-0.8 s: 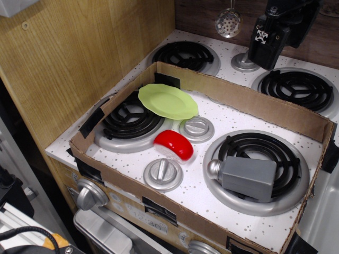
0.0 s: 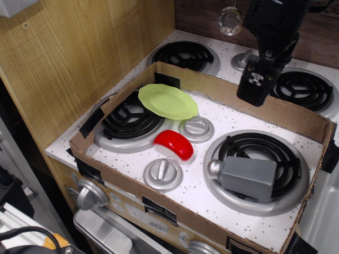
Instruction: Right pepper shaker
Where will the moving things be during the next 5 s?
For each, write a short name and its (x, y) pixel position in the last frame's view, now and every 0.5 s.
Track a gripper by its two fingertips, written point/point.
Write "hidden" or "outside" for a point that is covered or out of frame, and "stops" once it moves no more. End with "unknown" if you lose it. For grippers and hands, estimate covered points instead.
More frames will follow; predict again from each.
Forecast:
gray pepper shaker with silver cap: (245, 177) (245, 177) (245, 177) (245, 177) (245, 177) (245, 177) (245, 177) (253, 170) (261, 156) (258, 143) (254, 132)
black robot gripper: (249, 103)/(258, 91) (236, 153)/(246, 132) (231, 185)/(241, 157) (238, 187)/(246, 159) (244, 189)/(252, 161) (237, 193)/(245, 164) (226, 192)/(234, 167) (230, 184)/(240, 160) (234, 169)/(247, 146) (233, 157)/(248, 132) (234, 149)/(252, 126)

